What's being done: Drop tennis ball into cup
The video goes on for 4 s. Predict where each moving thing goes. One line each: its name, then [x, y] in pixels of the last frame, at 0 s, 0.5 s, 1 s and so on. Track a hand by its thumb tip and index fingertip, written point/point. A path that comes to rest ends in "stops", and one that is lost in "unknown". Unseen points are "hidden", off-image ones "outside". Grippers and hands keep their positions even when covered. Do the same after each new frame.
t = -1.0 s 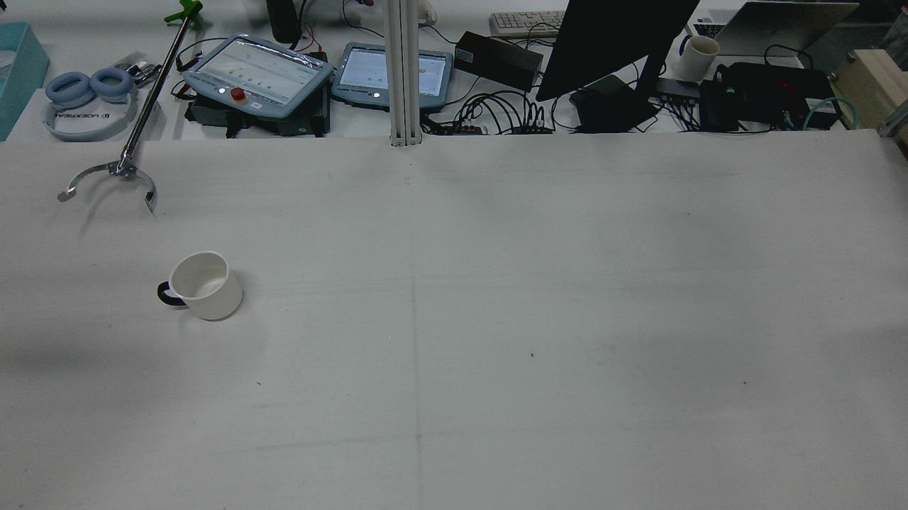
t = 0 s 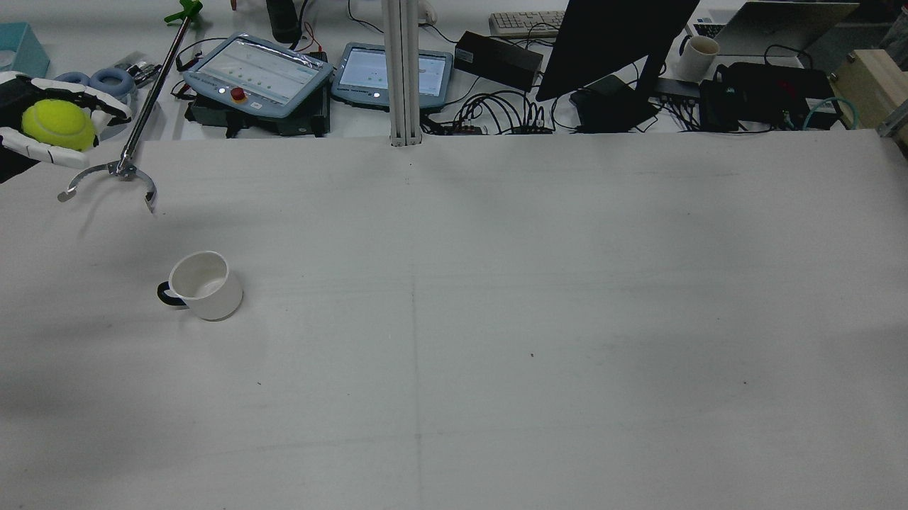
yellow tennis ball: [58, 126] [108, 183] [122, 197] [140, 215] [186, 260] [202, 282] stops
robot hand: [84, 162]/[129, 113] [132, 217]/[174, 172] [144, 232]/[192, 175] [153, 241]/[206, 175] [149, 222]/[200, 154] [104, 214]/[198, 144] [86, 210]/[189, 127] [57, 186]/[162, 99] outside

